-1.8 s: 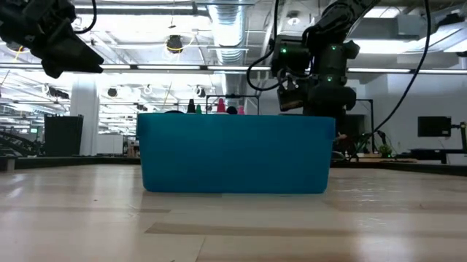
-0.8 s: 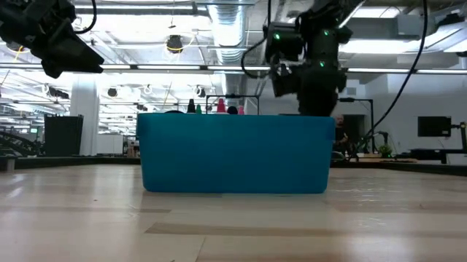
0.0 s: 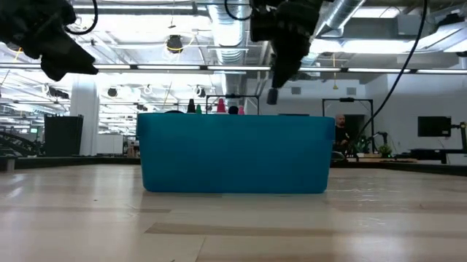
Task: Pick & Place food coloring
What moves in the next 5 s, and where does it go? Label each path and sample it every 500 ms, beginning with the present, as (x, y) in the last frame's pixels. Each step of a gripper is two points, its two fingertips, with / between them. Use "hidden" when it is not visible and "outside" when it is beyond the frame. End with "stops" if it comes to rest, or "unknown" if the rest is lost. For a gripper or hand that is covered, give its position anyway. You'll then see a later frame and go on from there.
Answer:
dark blue food coloring bottle: (273, 92) (267, 89) (263, 99) (259, 109) (257, 113) hidden hidden hidden hidden hidden hidden
robot's left gripper: (99, 72)/(96, 64) (99, 65)/(91, 53) stops
robot's right gripper: (274, 89)/(274, 91) (268, 84)/(267, 86) (259, 94)/(259, 96) (258, 105)/(258, 107) (258, 107)/(257, 109) (257, 140)/(257, 141) (256, 139)/(256, 140) (255, 140)/(256, 141) (255, 140)/(255, 141) (256, 138)/(257, 140) (300, 112)/(299, 114)

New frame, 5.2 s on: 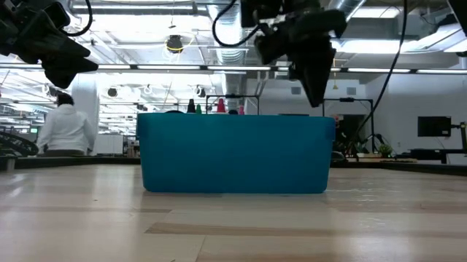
robot's left gripper: (97, 67)/(89, 55) (98, 68)/(90, 57) (98, 68)/(90, 57) (97, 77)/(91, 67) (96, 80)/(91, 69) (94, 85)/(89, 75) stops
robot's right gripper: (317, 106)/(315, 108) (353, 110)/(351, 112) (422, 101)/(416, 105) outside outside outside outside outside outside outside (447, 149)/(435, 150)

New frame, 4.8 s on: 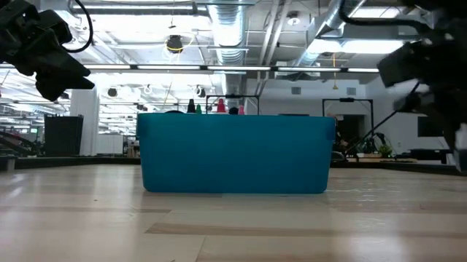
white-labeled food coloring bottle: (462, 144) (390, 89) (318, 54) (291, 45) (289, 46) (268, 54) (249, 68) (234, 87) hidden hidden hidden
robot's right gripper: outside/(466, 171) (398, 114)/(389, 116) (321, 71)/(315, 74) (288, 57)/(285, 60) (285, 57)/(283, 61) (270, 57)/(269, 61) (251, 72)/(250, 76) (236, 107)/(235, 110) (251, 154)/(250, 154) (244, 162)/(243, 162) (250, 164)/(250, 164)

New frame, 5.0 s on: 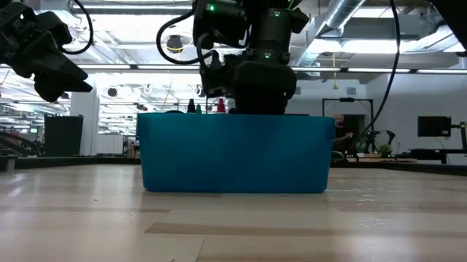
robot's left gripper: (91, 89)/(86, 79) (91, 89)/(86, 79) (91, 90)/(86, 79) (91, 90)/(86, 79) (83, 92)/(77, 79) (94, 60)/(84, 45) (88, 25)/(70, 5) (80, 14)/outside outside (73, 2)/outside (84, 23)/(59, 2)
robot's right gripper: (250, 164)/(250, 164) (252, 165)/(251, 165) (254, 130)/(254, 132) (250, 98)/(250, 98) (249, 113)/(249, 113) (286, 76)/(286, 76) (330, 57)/(330, 57) (354, 45)/(354, 45) (378, 24)/(378, 24) (389, 54)/(389, 54) (384, 57)/(384, 57)

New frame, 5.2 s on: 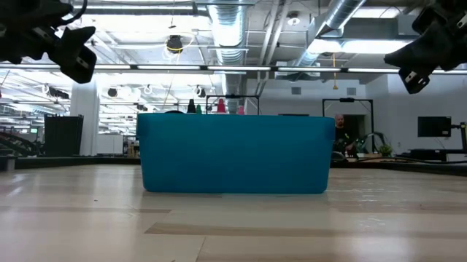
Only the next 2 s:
robot's left gripper: (91, 27)/(69, 8) (91, 48)/(70, 31) stops

